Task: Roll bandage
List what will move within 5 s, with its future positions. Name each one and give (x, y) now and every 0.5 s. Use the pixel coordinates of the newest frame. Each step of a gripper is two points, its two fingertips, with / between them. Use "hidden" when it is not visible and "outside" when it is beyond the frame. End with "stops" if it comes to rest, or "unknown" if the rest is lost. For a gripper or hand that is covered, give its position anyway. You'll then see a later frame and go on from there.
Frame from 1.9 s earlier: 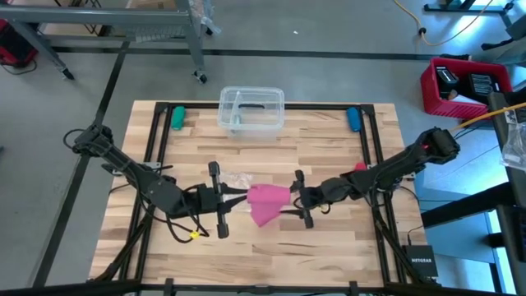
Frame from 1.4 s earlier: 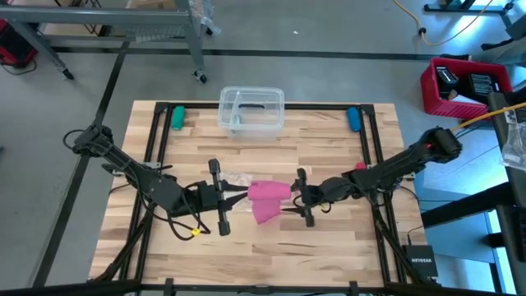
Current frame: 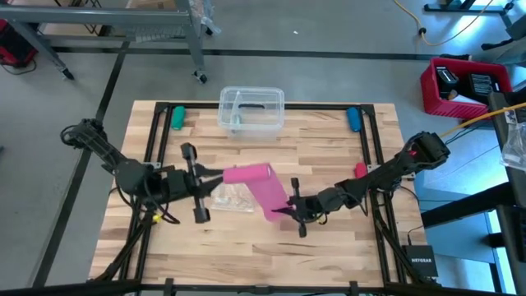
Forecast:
pink bandage: (260, 186) (266, 175) (270, 171) (281, 181) (291, 185) (296, 191) (294, 187) (294, 178) (294, 169) (289, 181) (284, 194)
robot's left gripper: (232, 172)/(232, 173) (233, 137)/(234, 137) (236, 118)/(237, 119) (239, 119)/(240, 120) (258, 129)/(258, 129) (273, 158)/(274, 159) (278, 201)/(278, 202) (271, 228)/(271, 229) (270, 217)/(270, 217) (269, 238)/(269, 239) (264, 247)/(264, 247)
robot's right gripper: (272, 210)/(272, 210) (279, 227)/(279, 227) (286, 245)/(285, 244) (301, 256)/(301, 256) (300, 256)/(300, 256) (294, 215)/(294, 214) (286, 160)/(286, 160) (283, 118)/(283, 118) (292, 117)/(292, 116) (285, 114)/(285, 114) (274, 132)/(274, 132)

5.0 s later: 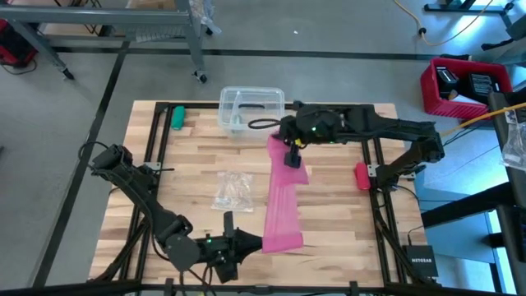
pink bandage: (284, 194) (285, 200) (286, 205) (287, 201) (283, 200) (282, 206) (289, 224) (284, 186) (283, 181) (284, 183) (285, 186)
robot's left gripper: (264, 247)/(264, 247) (266, 241)/(266, 242) (269, 233)/(269, 233) (269, 227)/(269, 228) (268, 225)/(268, 226) (269, 228)/(269, 229) (275, 223)/(275, 224) (264, 178)/(265, 179) (267, 177)/(268, 178) stops
robot's right gripper: (274, 132)/(274, 132) (266, 167)/(266, 167) (269, 182)/(269, 173) (288, 190)/(286, 178) (286, 191)/(284, 181) (291, 161)/(293, 147) (316, 165)/(317, 149) (311, 178)/(310, 160) (294, 195)/(291, 176) (295, 193)/(293, 174) (288, 202)/(285, 185)

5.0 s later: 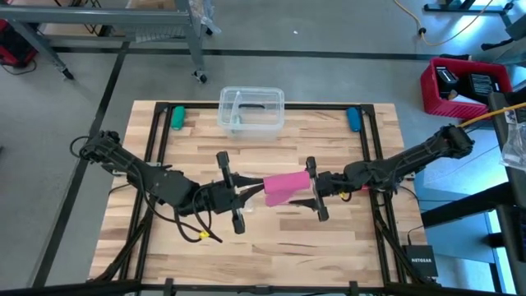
pink bandage: (285, 186) (283, 182) (280, 178) (281, 170) (289, 176) (298, 188) (303, 197) (298, 192) (287, 186) (283, 191) (279, 196)
robot's left gripper: (269, 180)/(269, 181) (270, 181)/(271, 182) (259, 176)/(260, 178) (256, 145)/(256, 146) (256, 131)/(256, 131) (259, 139)/(259, 139) (263, 171)/(263, 171) (272, 201)/(272, 201) (268, 229)/(268, 229) (263, 235)/(263, 235) (264, 232)/(264, 232)
robot's right gripper: (288, 202)/(285, 185) (283, 203)/(280, 191) (281, 196)/(281, 196) (290, 217)/(290, 217) (309, 243)/(309, 243) (314, 248)/(314, 248) (325, 227)/(325, 227) (298, 168)/(298, 167) (279, 136)/(280, 136) (273, 140)/(273, 140) (264, 166)/(266, 160)

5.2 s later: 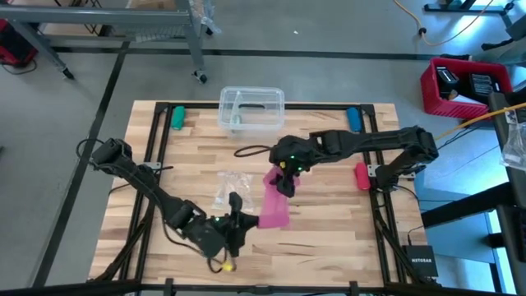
pink bandage: (277, 198) (276, 200) (275, 202) (274, 205) (271, 215) (273, 217) (277, 206) (278, 199) (279, 200) (279, 201) (279, 218)
robot's left gripper: (261, 221)/(261, 221) (262, 224)/(262, 224) (262, 227)/(262, 227) (262, 227)/(262, 227) (262, 227)/(262, 227) (263, 219)/(263, 219) (261, 201)/(261, 201) (263, 197)/(263, 198) (263, 196)/(263, 196) (264, 198)/(264, 198) (264, 203)/(264, 203)
robot's right gripper: (270, 182)/(272, 171) (258, 178)/(262, 163) (272, 194)/(274, 181) (275, 177)/(282, 164) (276, 194)/(278, 181) (294, 179)/(296, 162) (302, 201)/(302, 180) (293, 212)/(293, 192) (281, 206)/(284, 187) (281, 216)/(281, 196) (281, 204)/(281, 203)

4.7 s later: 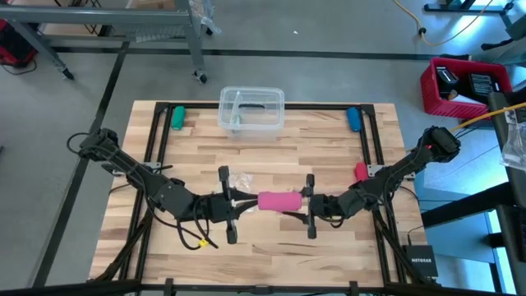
pink bandage: (279, 201) (279, 229) (279, 204) (280, 196) (281, 194) (286, 197) (290, 196) (287, 196) (283, 197) (279, 197) (275, 196)
robot's left gripper: (264, 198)/(264, 198) (263, 226)/(263, 226) (261, 199)/(261, 199) (257, 174)/(257, 174) (253, 165)/(253, 166) (256, 161)/(256, 161) (267, 173)/(267, 173) (271, 195)/(271, 195) (268, 211)/(268, 212) (267, 215)/(267, 215) (262, 209)/(262, 209)
robot's right gripper: (281, 212)/(281, 199) (281, 203)/(281, 203) (281, 205)/(281, 205) (286, 217)/(286, 217) (294, 236)/(294, 236) (300, 242)/(300, 242) (302, 228)/(302, 228) (285, 187)/(285, 186) (274, 162)/(275, 161) (270, 171)/(272, 165) (268, 182)/(274, 170)

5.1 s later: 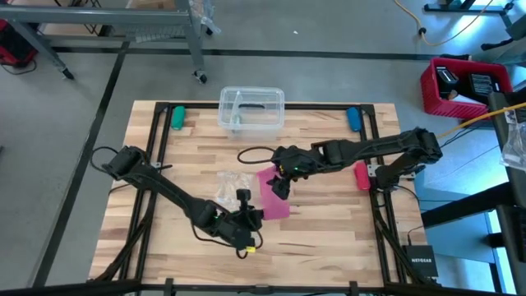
pink bandage: (274, 196) (272, 198) (271, 200) (271, 203) (273, 205) (275, 205) (276, 200) (276, 206) (270, 217) (269, 204) (269, 191)
robot's left gripper: (264, 212)/(264, 212) (265, 217)/(265, 218) (255, 204)/(255, 204) (258, 196)/(258, 196) (259, 198)/(259, 198) (261, 208)/(261, 208) (258, 208)/(258, 209) (258, 224)/(258, 224) (250, 228)/(250, 228) (252, 201)/(252, 201) (254, 193)/(254, 193)
robot's right gripper: (267, 182)/(273, 170) (288, 179)/(292, 165) (307, 198)/(306, 180) (293, 203)/(293, 185) (281, 202)/(280, 185) (280, 188)/(280, 187) (284, 177)/(284, 177) (285, 171)/(285, 171) (286, 176)/(286, 175) (287, 182)/(287, 170) (288, 188)/(288, 169)

